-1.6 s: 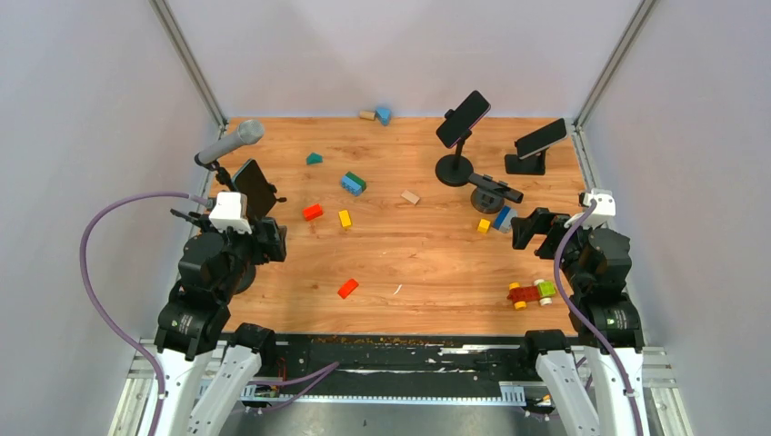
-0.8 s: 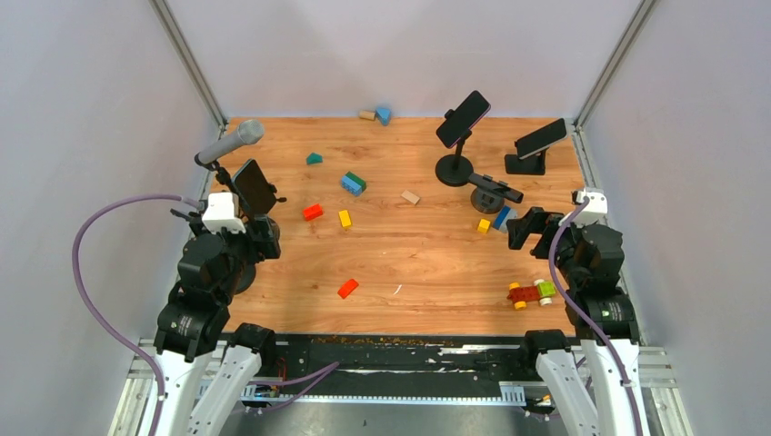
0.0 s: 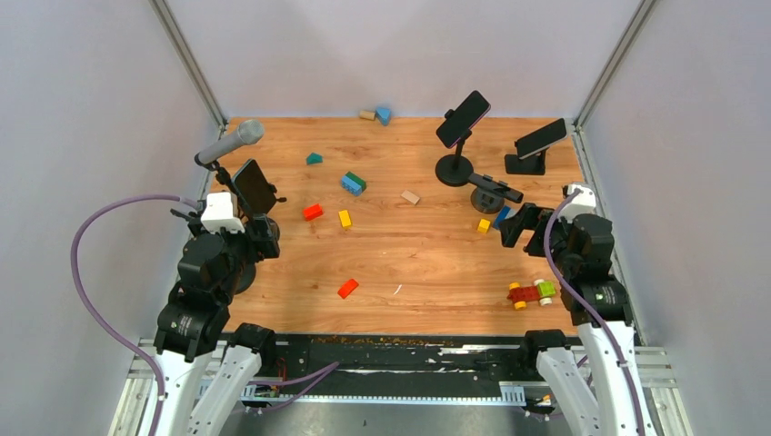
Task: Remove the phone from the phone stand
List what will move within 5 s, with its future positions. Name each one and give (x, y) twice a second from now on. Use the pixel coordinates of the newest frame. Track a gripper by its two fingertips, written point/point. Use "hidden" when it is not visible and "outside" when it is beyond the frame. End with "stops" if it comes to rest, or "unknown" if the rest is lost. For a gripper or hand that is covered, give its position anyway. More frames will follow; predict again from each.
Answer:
robot's right gripper: (499, 222)/(535, 227) (502, 215)/(538, 224) (493, 209)/(529, 211) (479, 183)/(512, 184) (478, 175)/(508, 167) (487, 158)/(507, 155) (486, 170)/(504, 169) (488, 172)/(505, 173) (487, 173)/(504, 174) (483, 180)/(499, 181) (480, 185)/(495, 186)

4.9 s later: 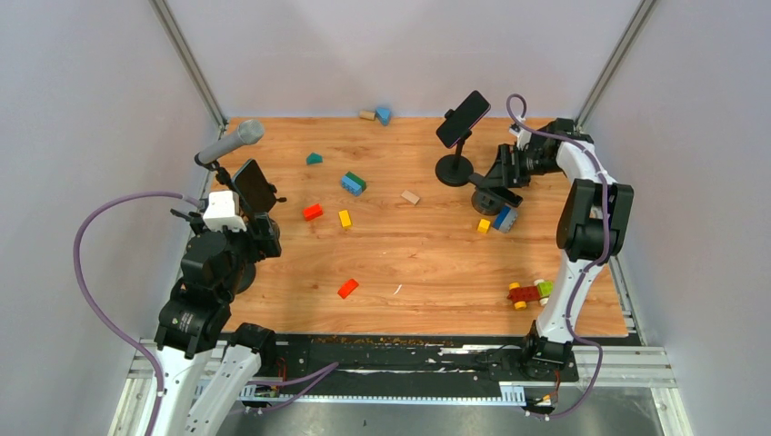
robot's right gripper: (480, 185)/(495, 186) (478, 187)/(491, 186) (478, 187)/(490, 186) (477, 185)/(493, 184) (476, 185)/(492, 182) (475, 188)/(492, 183) (475, 188)/(493, 182) (473, 178)/(489, 171) (465, 182)/(479, 174) (468, 186)/(483, 179) (468, 187)/(480, 181)

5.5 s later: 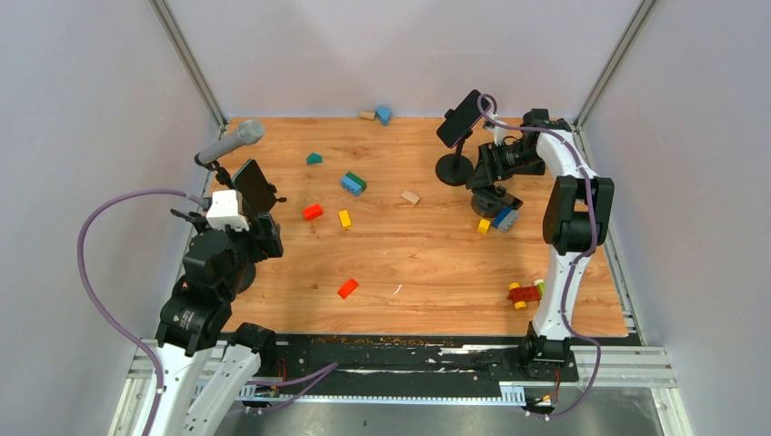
black phone: (496, 193) (493, 202) (485, 209) (460, 218) (430, 230) (429, 236) (427, 241) stops
grey phone stand with round base: (488, 199) (484, 194) (481, 197) (458, 206) (430, 222) (429, 231) (428, 240) stops
robot's right gripper: (469, 186)/(481, 182) (472, 181)/(486, 179) (467, 184)/(484, 183) (448, 189)/(468, 187) (417, 199)/(440, 205) (412, 223)/(433, 236) (412, 218)/(439, 233) (426, 205)/(455, 219) (450, 189)/(481, 199) (419, 253)/(449, 263) (412, 258)/(439, 273)

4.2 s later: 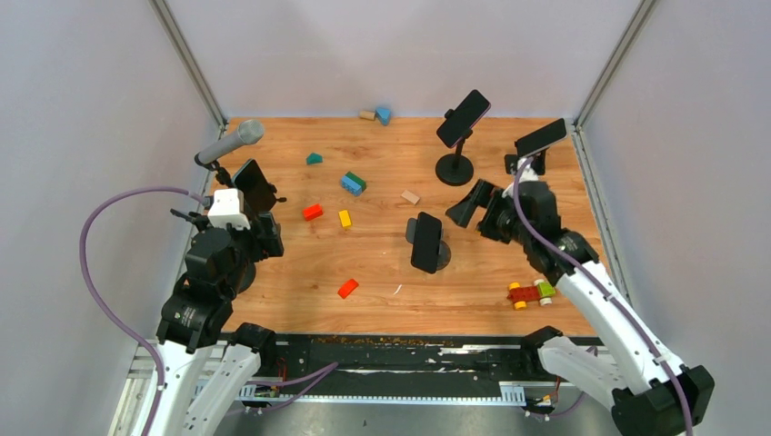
robot's right gripper: (447, 212)/(476, 223) (420, 262)/(449, 277) (405, 255)/(432, 269) (408, 253)/(436, 268) (408, 250)/(432, 263) (407, 249)/(430, 263) (407, 252)/(427, 264) (410, 252)/(432, 260) (409, 252)/(430, 258) (412, 259)/(434, 267) (408, 258)/(429, 267)

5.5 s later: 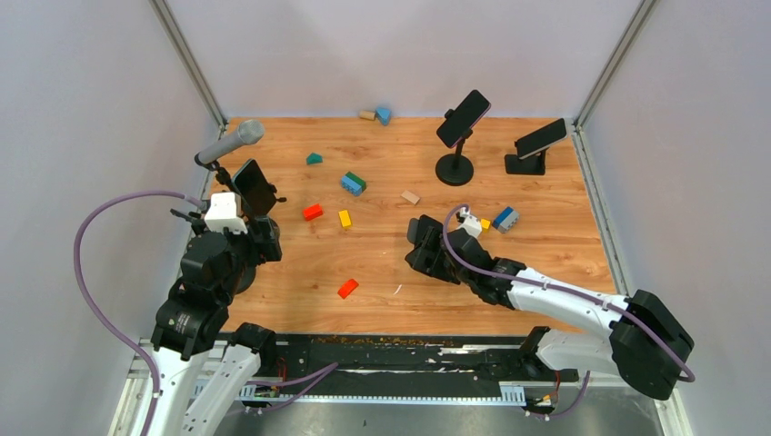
black phone: (426, 243) (424, 244) (424, 245) (428, 245) (430, 245) (432, 245) (434, 244) (429, 243) (414, 244) (392, 249) (388, 259)
robot's left gripper: (236, 231)/(276, 228) (235, 231)/(275, 228) (235, 231)/(276, 228) (235, 231)/(276, 228) (235, 231)/(275, 228) (235, 231)/(275, 228) (235, 231)/(275, 228) (235, 231)/(275, 228) (237, 231)/(277, 229) (262, 222)/(299, 226) (268, 224)/(304, 228)
robot's right gripper: (407, 257)/(433, 267) (405, 252)/(434, 261) (408, 254)/(433, 262) (415, 253)/(440, 261) (419, 254)/(444, 261) (420, 257)/(443, 264) (422, 254)/(440, 264) (419, 250)/(430, 261) (410, 254)/(419, 262) (387, 259)/(395, 264) (378, 267)/(387, 271)

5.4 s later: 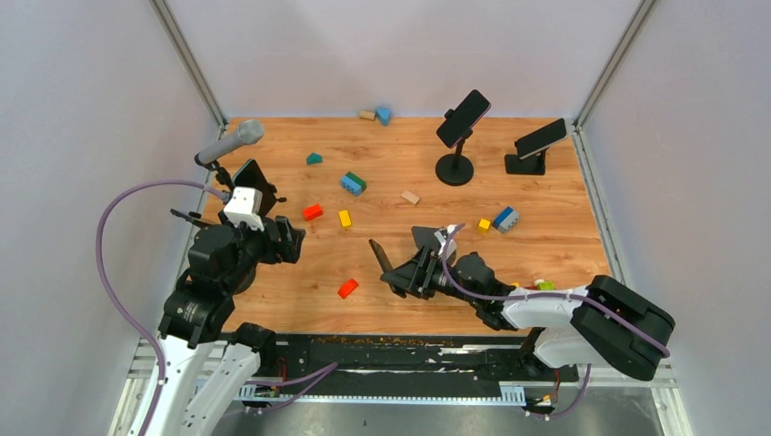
black phone: (387, 267) (396, 273) (403, 276) (400, 274) (391, 275) (385, 278) stops
robot's right gripper: (381, 276)/(391, 282) (390, 283)/(404, 293) (393, 284)/(410, 293) (391, 284)/(414, 288) (382, 285)/(409, 284) (373, 289)/(401, 283) (376, 295)/(403, 287) (371, 297)/(404, 286) (364, 286)/(396, 273) (358, 254)/(392, 240) (450, 203)/(484, 211)

